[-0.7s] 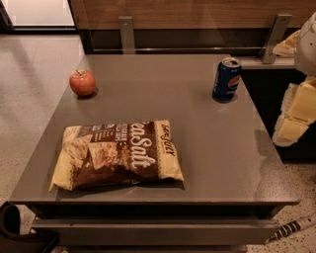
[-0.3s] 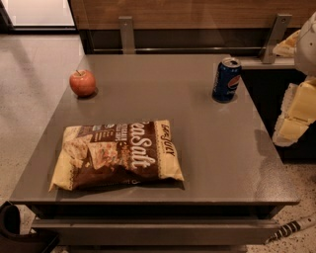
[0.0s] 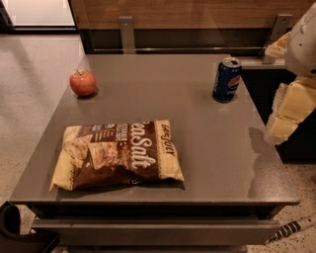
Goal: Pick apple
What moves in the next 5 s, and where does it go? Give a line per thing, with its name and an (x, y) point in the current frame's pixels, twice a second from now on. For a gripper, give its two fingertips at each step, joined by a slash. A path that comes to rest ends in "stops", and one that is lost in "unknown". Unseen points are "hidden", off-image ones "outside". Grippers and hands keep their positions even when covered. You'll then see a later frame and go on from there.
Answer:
red apple: (82, 83) (82, 83) (82, 83) (82, 83) (82, 83) (82, 83) (82, 83) (82, 83) (82, 83) (79, 84) (74, 85)
robot gripper: (272, 140)/(267, 52) (232, 136)/(234, 57) (196, 125)/(208, 54) (163, 111)/(185, 46) (146, 104)/(175, 43) (132, 102)/(164, 45) (111, 101)/(141, 49) (91, 101)/(120, 55) (75, 103)/(106, 61) (61, 99)/(88, 67) (59, 94)/(78, 71)

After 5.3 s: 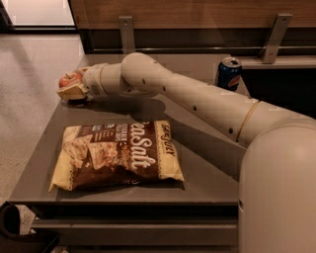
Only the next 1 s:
red apple: (72, 85) (69, 76) (65, 67)
robot gripper: (59, 93)/(76, 72) (55, 84)/(70, 63) (51, 76)/(65, 54)

